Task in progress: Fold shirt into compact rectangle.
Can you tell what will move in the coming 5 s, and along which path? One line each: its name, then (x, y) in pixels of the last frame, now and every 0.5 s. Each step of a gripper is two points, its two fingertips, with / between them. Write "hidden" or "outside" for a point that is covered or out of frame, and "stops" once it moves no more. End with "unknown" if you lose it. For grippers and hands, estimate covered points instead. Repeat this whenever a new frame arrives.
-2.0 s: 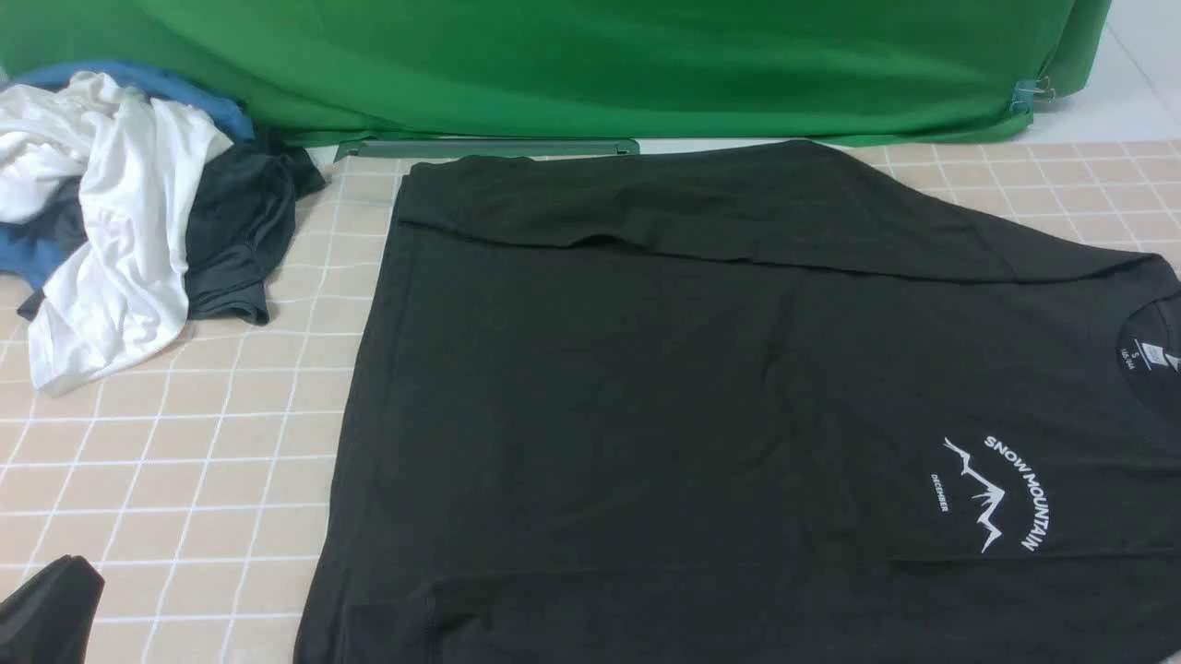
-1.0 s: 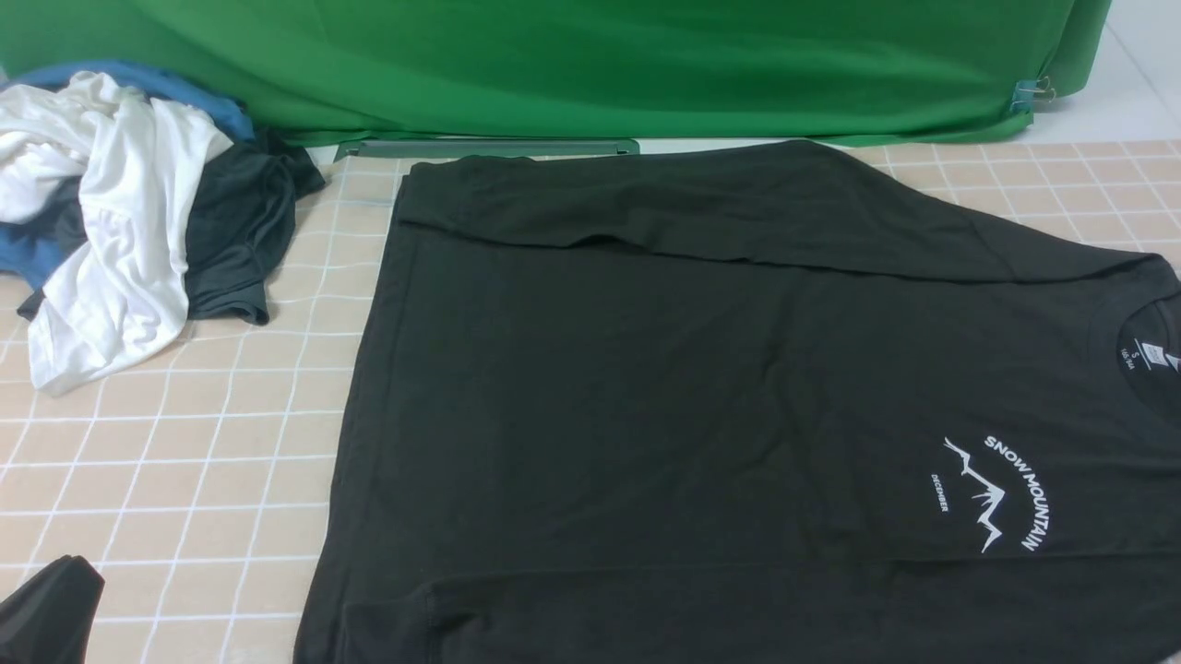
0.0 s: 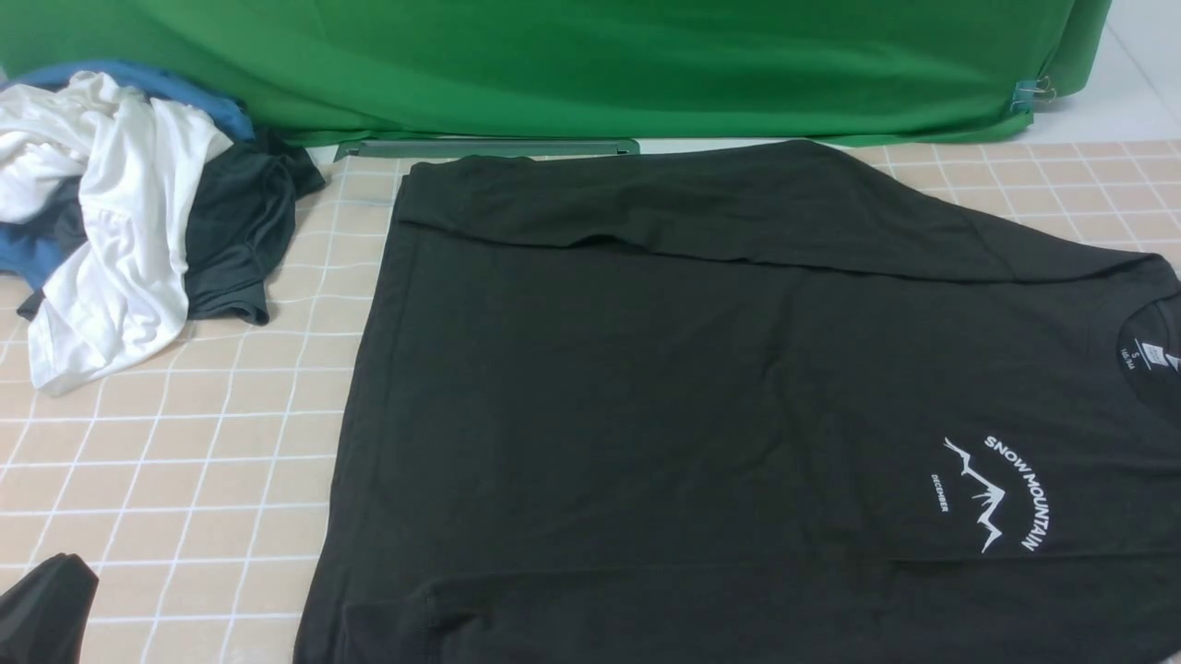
black long-sleeve shirt: (757, 428) (757, 428) (757, 428) (757, 428) (757, 428) (757, 428) (757, 428) (757, 428) (748, 417) (740, 407) (737, 404)
robot's left gripper: (63, 577)/(66, 577) (94, 542)/(95, 540) (52, 513)/(52, 511) (162, 469)/(165, 467) (337, 603)/(357, 594) (335, 616)/(408, 599) (347, 612)/(405, 600) (382, 614)/(385, 614) (403, 457)/(405, 457) (369, 257)/(372, 257) (366, 272)/(373, 270)

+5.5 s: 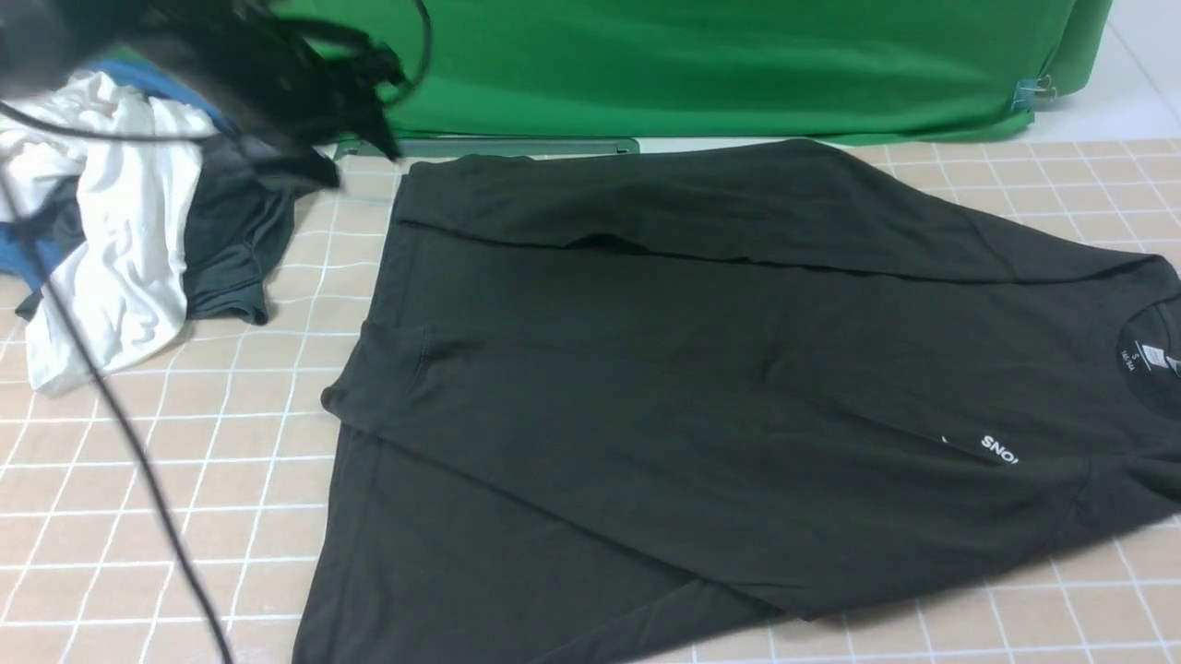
robot's left gripper: (343, 176)/(393, 153) (439, 251)/(469, 225) (427, 229)/(450, 208) (424, 225)/(445, 204) (427, 214)/(444, 190) (437, 208)/(439, 205) (439, 105)/(440, 103) (394, 233)/(397, 231) (359, 435)/(365, 433) (302, 432)/(376, 403) (276, 641)/(286, 637)

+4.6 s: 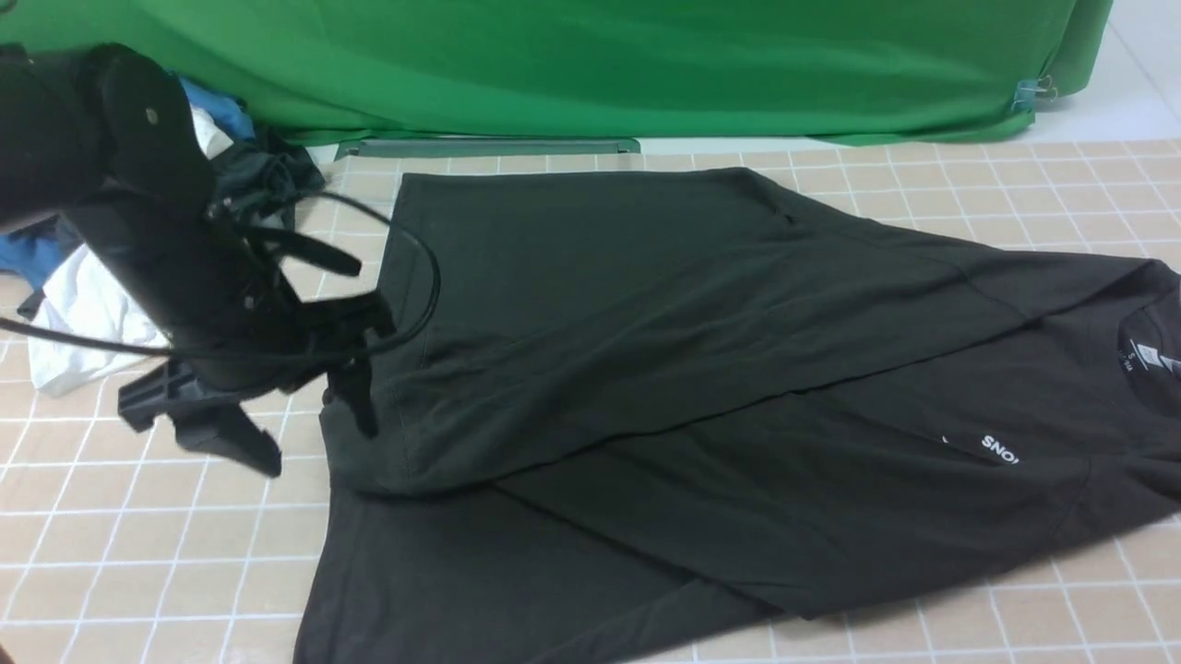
robot's left gripper: (285, 454)/(365, 425) outside outside outside outside (366, 651)/(371, 650) (349, 654)/(354, 653) (341, 640)/(346, 639) (298, 626)/(303, 626) (302, 623)/(307, 623) (306, 615)/(312, 615)
robot's right gripper: outside outside outside outside outside (1173, 512)/outside (1057, 574)/(1155, 562) (1047, 544)/(1144, 539) outside (1129, 469)/outside (1097, 478)/(1134, 498)

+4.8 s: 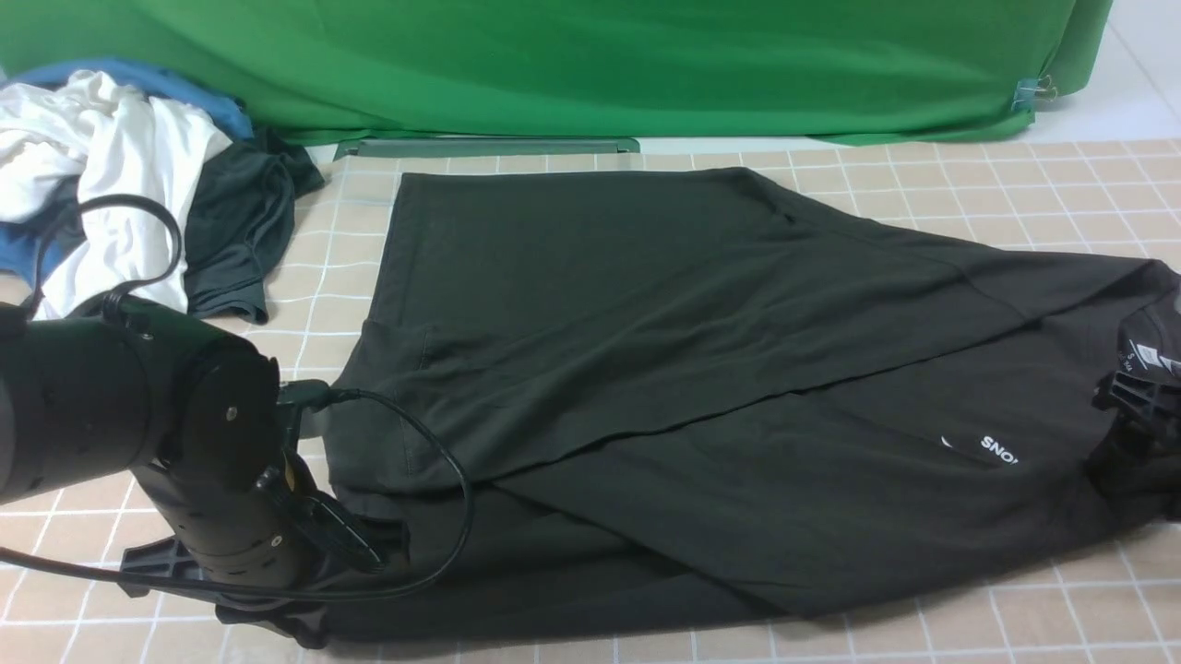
black long-sleeve shirt: (734, 408) (754, 447) (769, 472) (776, 475) (783, 479) (784, 480) (784, 477) (789, 454) (775, 402) (776, 363) (780, 339)
robot's left gripper: (305, 621)/(310, 620) (276, 582)/(281, 582) (265, 604)/(268, 603) outside outside outside (381, 661)/(386, 660) (383, 511)/(388, 509) (375, 404)/(380, 402) (433, 286)/(436, 284) (421, 168)/(424, 166)
robot's right gripper: (1094, 472)/(1170, 517) (1165, 534)/(1176, 539) outside outside outside outside outside outside outside outside outside

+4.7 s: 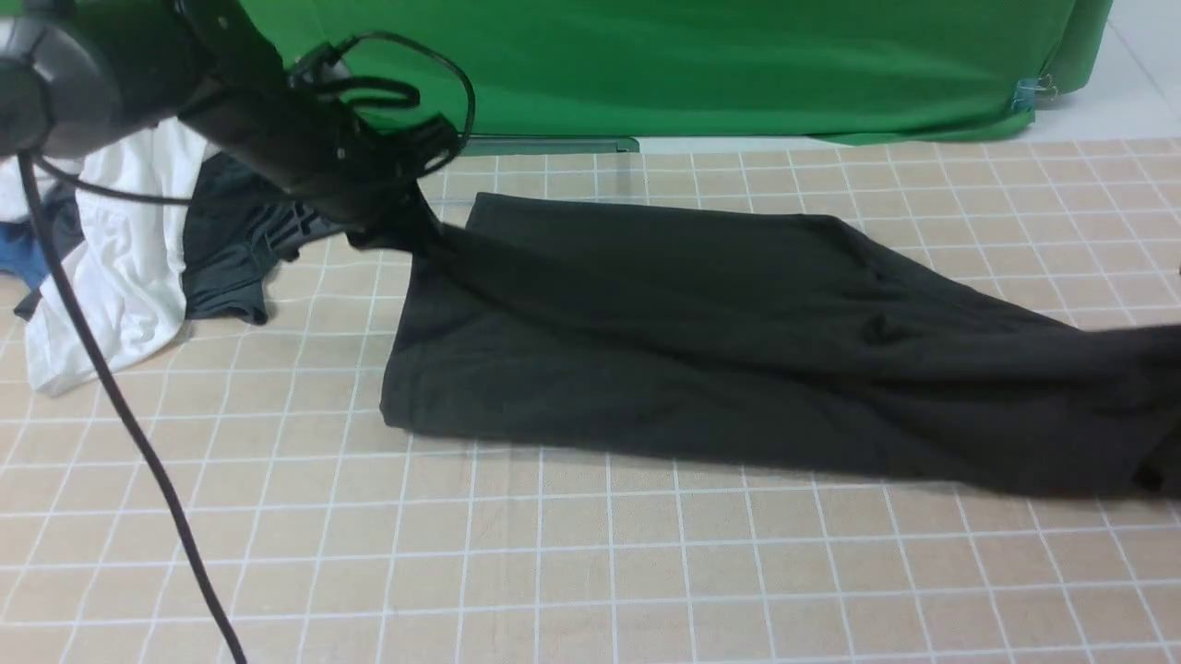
black long-sleeve shirt: (779, 349) (781, 332) (782, 319) (782, 319) (782, 319) (782, 319) (782, 319) (782, 319) (782, 319) (782, 321) (781, 329)
robot's left gripper: (432, 240)/(436, 238) (414, 136)/(417, 134) (436, 179)/(439, 177) (432, 148)/(459, 124) (399, 133)/(455, 99) (396, 138)/(448, 108) (414, 174)/(416, 173) (378, 304)/(410, 293) (401, 376)/(472, 346) (435, 378)/(466, 364) (414, 400)/(422, 397)
robot's right gripper: outside outside outside (1071, 193)/(1104, 194) (841, 277)/(863, 272) (842, 214)/(845, 214) (972, 138)/(975, 137) (1061, 236)/(1064, 236) (1048, 257)/(1051, 256) (1067, 275)/(1071, 275) outside

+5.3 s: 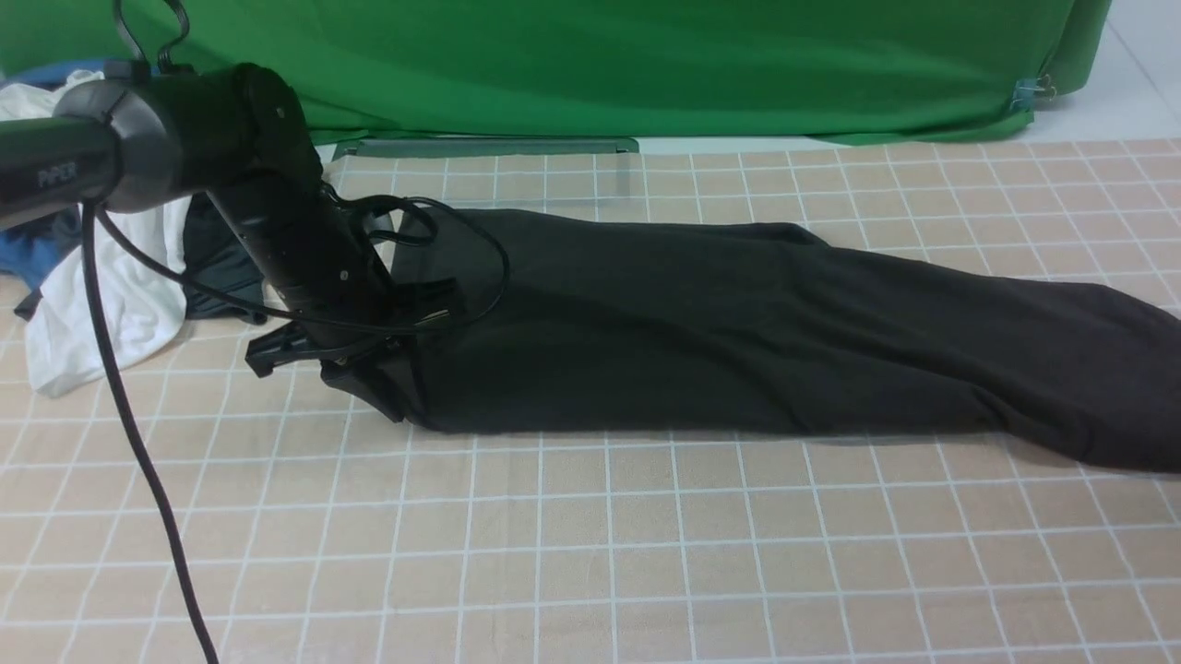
black long-sleeve shirt: (779, 338) (779, 338) (774, 345) (760, 369) (738, 468) (721, 537) (717, 555) stops
robot's left gripper: (404, 410)/(412, 408) (401, 410)/(410, 408) (384, 399)/(393, 397) (347, 428)/(357, 426) (311, 507)/(321, 505) outside outside outside (274, 519)/(370, 485) (276, 517)/(364, 486) (265, 516)/(355, 485)

